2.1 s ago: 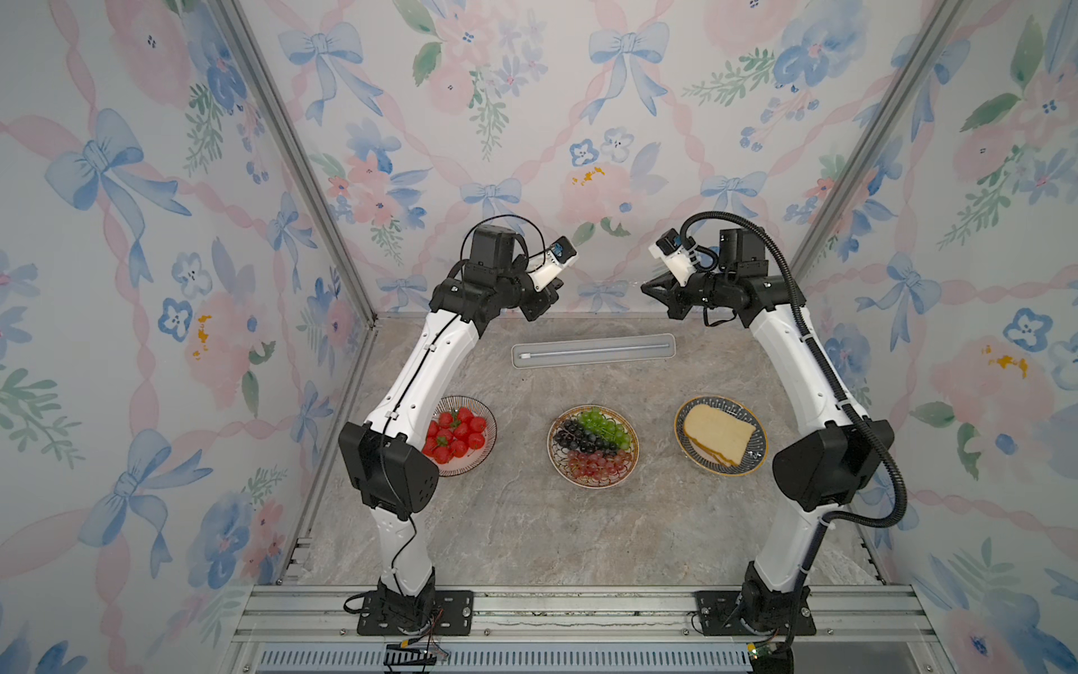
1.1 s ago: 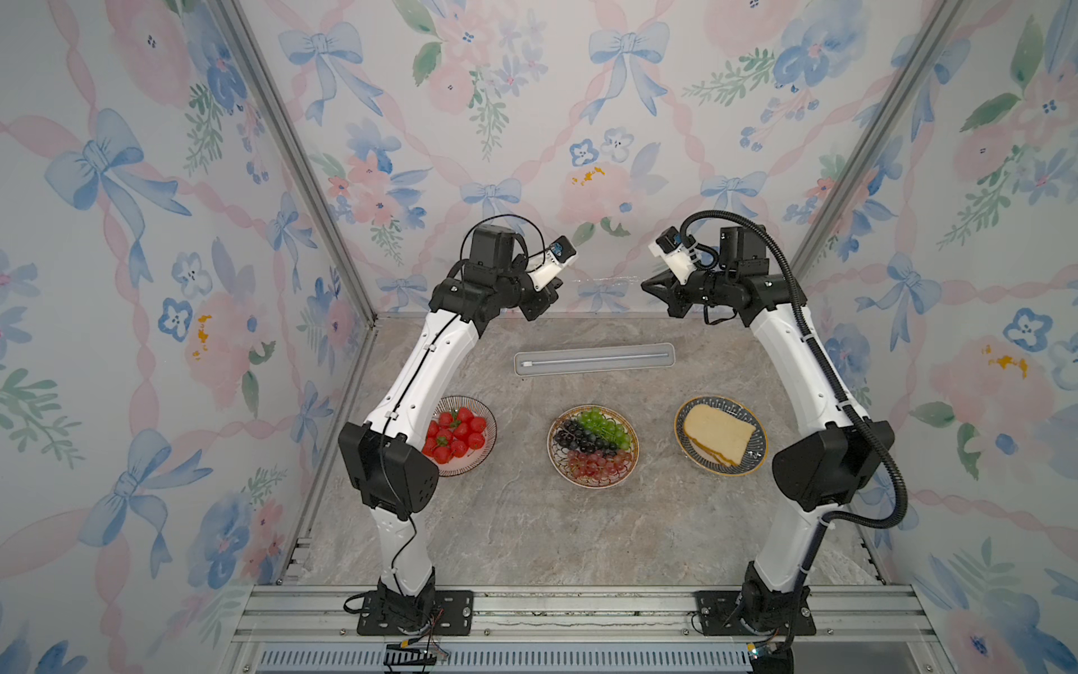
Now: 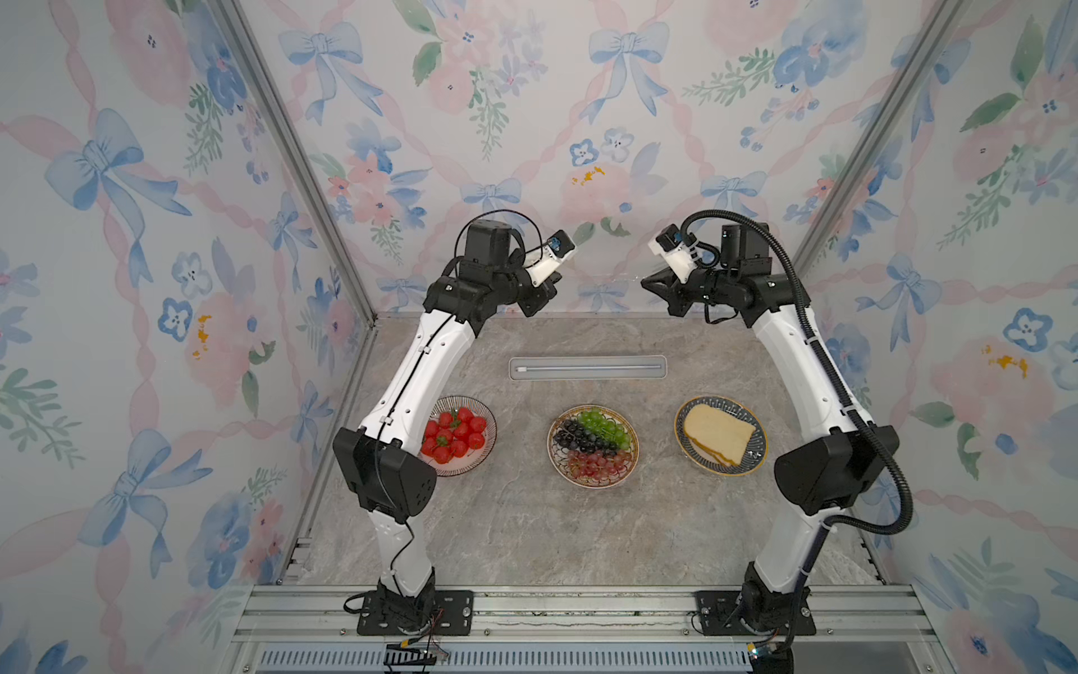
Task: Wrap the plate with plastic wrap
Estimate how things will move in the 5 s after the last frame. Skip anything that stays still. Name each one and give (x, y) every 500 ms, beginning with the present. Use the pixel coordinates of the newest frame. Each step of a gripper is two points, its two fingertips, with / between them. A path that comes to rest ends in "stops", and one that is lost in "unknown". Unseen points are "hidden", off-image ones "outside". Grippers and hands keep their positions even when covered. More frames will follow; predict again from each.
plastic wrap dispenser box: (588, 366) (593, 366) (590, 369) (590, 373) (583, 376) (581, 380) (583, 377) (581, 377) (583, 381) (584, 392) (584, 399)
clear plastic wrap sheet: (595, 318) (596, 313) (595, 313) (595, 315) (592, 316) (590, 317) (590, 315) (590, 344) (591, 409) (591, 432) (592, 445)
robot's left gripper: (558, 276)/(559, 277) (558, 268)/(559, 269) (557, 263)/(558, 265) (556, 262)/(557, 264) (554, 259)/(555, 261) (552, 256)/(553, 257) (553, 259)/(554, 261) (549, 322)/(549, 324) (550, 449)/(551, 450) (553, 483)/(554, 484) (554, 506)/(555, 507)
robot's right gripper: (643, 283)/(643, 282) (647, 274)/(648, 273) (647, 272)/(648, 271) (647, 271)/(647, 270) (646, 268)/(647, 267) (645, 267)/(646, 266) (641, 270)/(642, 269) (646, 319)/(646, 318) (650, 425)/(651, 424) (663, 478)/(664, 478) (644, 505)/(645, 505)

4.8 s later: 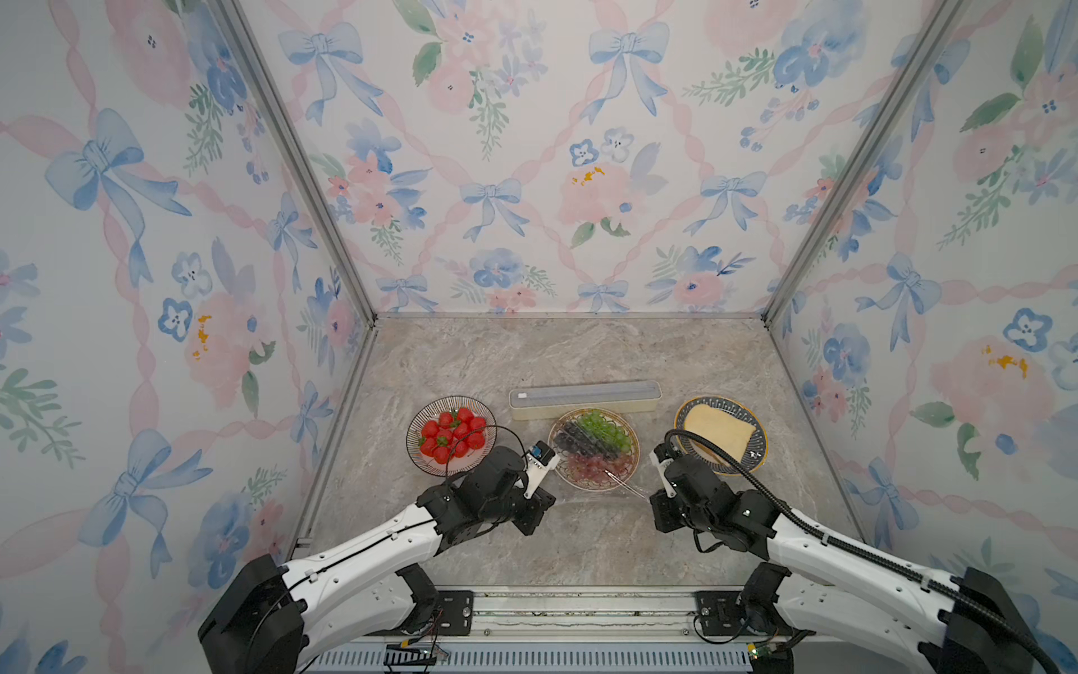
robot's left gripper: (553, 500)/(554, 501) (552, 506)/(554, 507) (553, 481)/(555, 482) (552, 466)/(557, 468) (526, 440)/(550, 445) (544, 472)/(571, 472) (561, 457)/(588, 456) (559, 453)/(585, 452) (551, 455)/(578, 455) (480, 388)/(506, 383) (482, 393)/(504, 387)
robot's right gripper: (651, 501)/(652, 500) (637, 500)/(638, 500) (637, 481)/(638, 481) (635, 476)/(653, 478) (648, 471)/(684, 478) (623, 469)/(650, 489) (605, 446)/(630, 466) (617, 451)/(644, 470) (619, 450)/(648, 468) (603, 395)/(642, 394) (521, 383)/(556, 371)

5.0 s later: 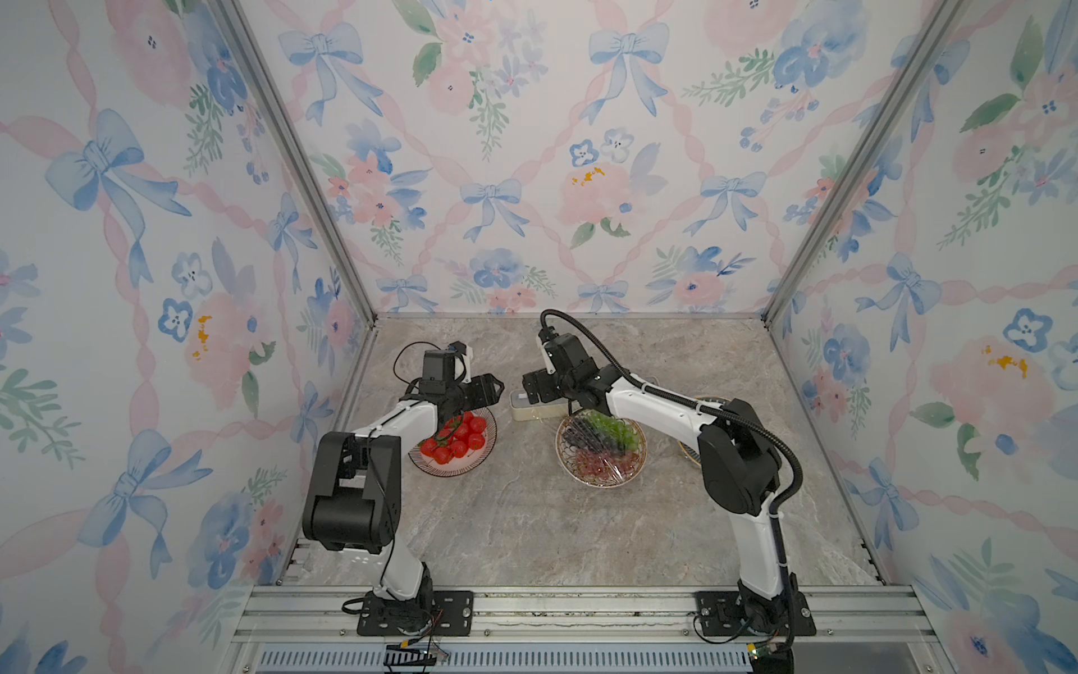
plastic wrap dispenser box: (586, 399) (586, 399) (586, 399) (585, 399) (584, 399) (584, 398) (585, 398) (586, 397) (586, 389) (587, 377) (590, 377)
robot's left gripper: (481, 393)/(503, 386) (495, 402)/(514, 397) (495, 402)/(513, 397) (495, 400)/(512, 396) (495, 400)/(512, 396) (494, 400)/(512, 396) (486, 389)/(512, 384) (511, 421)/(535, 413) (525, 392)/(546, 382) (519, 385)/(542, 380) (555, 416)/(580, 418)
robot's right gripper: (524, 383)/(559, 371) (513, 387)/(548, 373) (514, 390)/(548, 376) (536, 387)/(570, 372) (579, 382)/(614, 369) (628, 378)/(667, 370) (653, 371)/(693, 369) (636, 397)/(664, 411) (625, 373)/(648, 391) (635, 370)/(664, 379) (598, 404)/(626, 407)

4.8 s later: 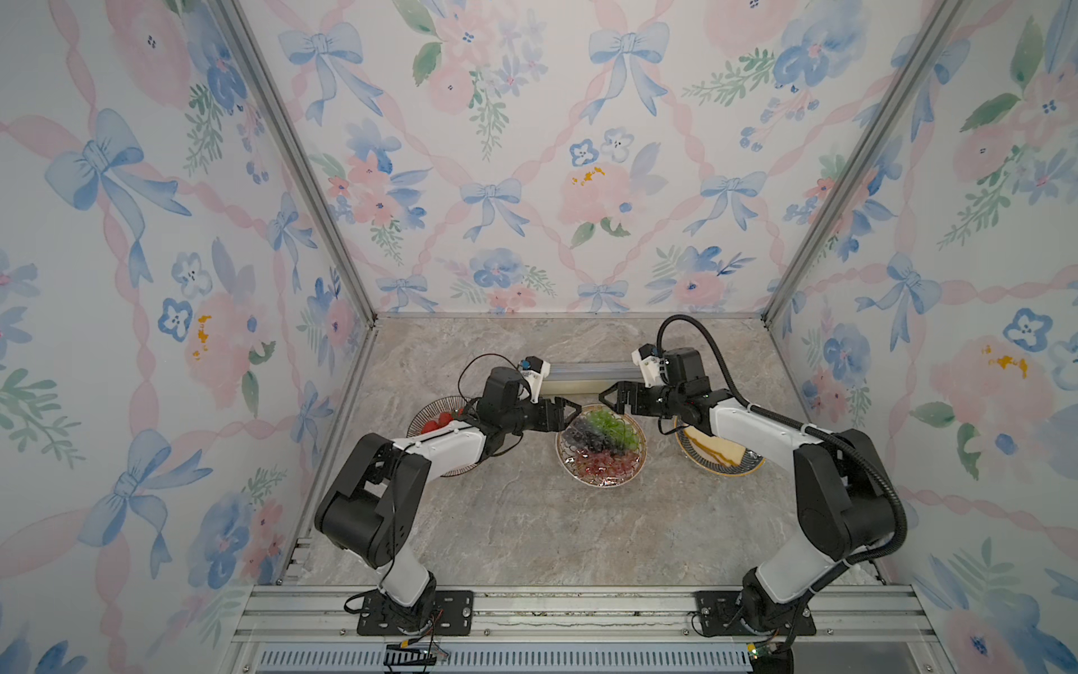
clear plastic wrap sheet: (600, 443) (601, 446) (601, 455) (599, 463) stops
robot's left gripper: (556, 408)/(580, 409) (560, 427)/(584, 429) (565, 439)/(588, 439) (552, 435)/(574, 433) (551, 437)/(573, 435) (551, 439)/(572, 437) (551, 439)/(572, 437) (554, 441)/(575, 439) (546, 442)/(568, 441) (530, 451)/(555, 450) (530, 470)/(554, 468)
robot's right gripper: (601, 396)/(629, 399) (600, 414)/(629, 417) (600, 436)/(628, 443) (629, 433)/(659, 443) (627, 463)/(658, 472) (607, 464)/(639, 472) (610, 476)/(645, 484) (604, 474)/(636, 484) (626, 462)/(659, 471) (606, 417)/(635, 423) (585, 423)/(609, 431)

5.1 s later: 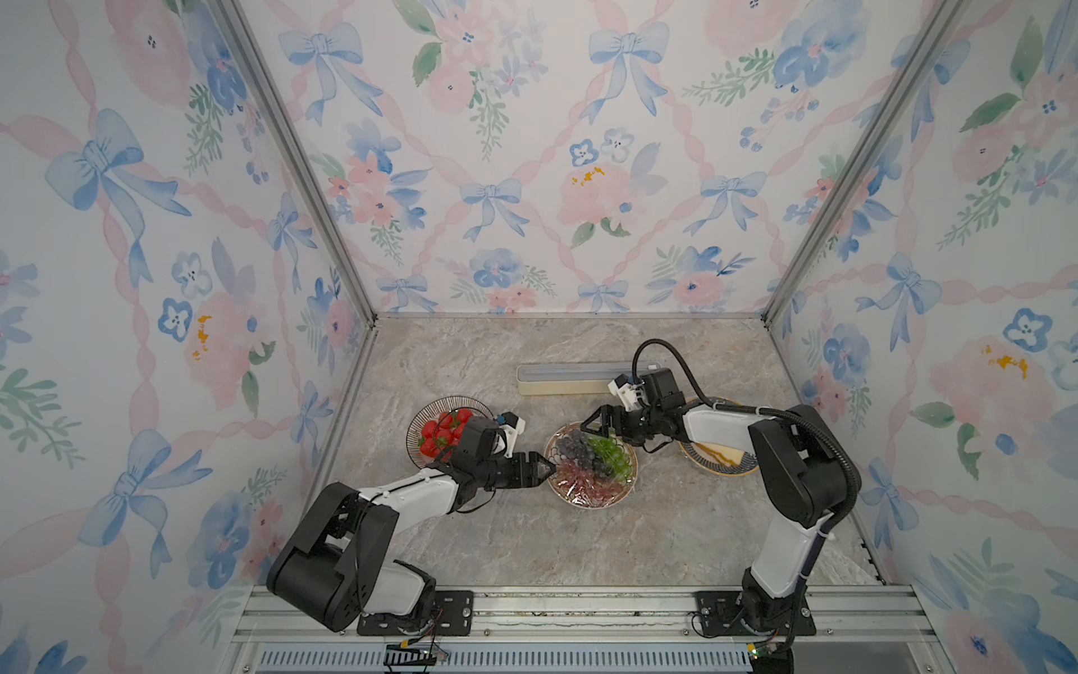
plate of grapes: (591, 465) (590, 466) (592, 466) (603, 464) (615, 462) (627, 462) (639, 462) (665, 469) (698, 481) stops
clear plastic wrap sheet: (591, 465) (590, 466) (592, 466) (603, 464) (615, 462) (627, 462) (639, 462) (665, 469) (698, 481) stops
plate of sliced bread: (719, 435) (719, 435) (719, 435) (719, 435) (719, 435) (721, 434) (723, 433) (736, 431) (754, 429) stops
robot's left gripper: (531, 472)/(555, 469) (533, 485)/(556, 482) (548, 491)/(570, 490) (573, 488)/(596, 488) (544, 453)/(573, 456) (454, 419)/(485, 408) (427, 406)/(457, 392) (409, 393)/(440, 377) (375, 391)/(409, 368) (382, 408)/(410, 382) (421, 415)/(446, 394)
robot's right gripper: (581, 428)/(604, 436) (589, 416)/(613, 418) (574, 426)/(593, 429) (611, 401)/(639, 401) (588, 423)/(625, 408) (547, 444)/(573, 419) (572, 450)/(587, 429) (614, 460)/(627, 443) (647, 475)/(664, 458) (602, 438)/(634, 419) (602, 434)/(634, 418)

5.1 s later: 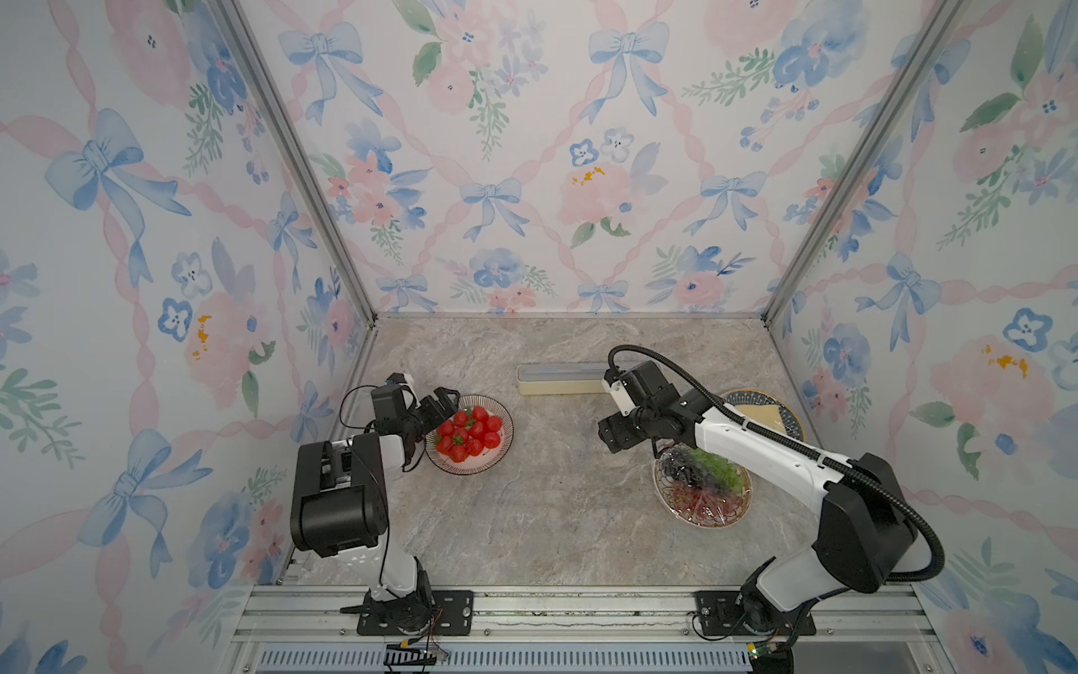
plate of tomatoes: (468, 433) (541, 438) (568, 438) (583, 438) stops
robot's left gripper: (435, 414)/(459, 395) (511, 438)/(537, 422) (547, 431)/(574, 418) (519, 356)/(550, 361) (528, 352)/(549, 361) (542, 356)/(558, 365) (558, 365)/(559, 366) (557, 351)/(558, 351) (537, 347)/(550, 359) (544, 354)/(555, 366) (556, 361)/(561, 366)
robot's right gripper: (602, 434)/(633, 418) (603, 432)/(636, 419) (627, 404)/(660, 400) (641, 373)/(668, 365) (641, 371)/(666, 362) (641, 371)/(666, 362) (638, 365)/(662, 354) (593, 369)/(607, 346) (577, 375)/(588, 352) stops

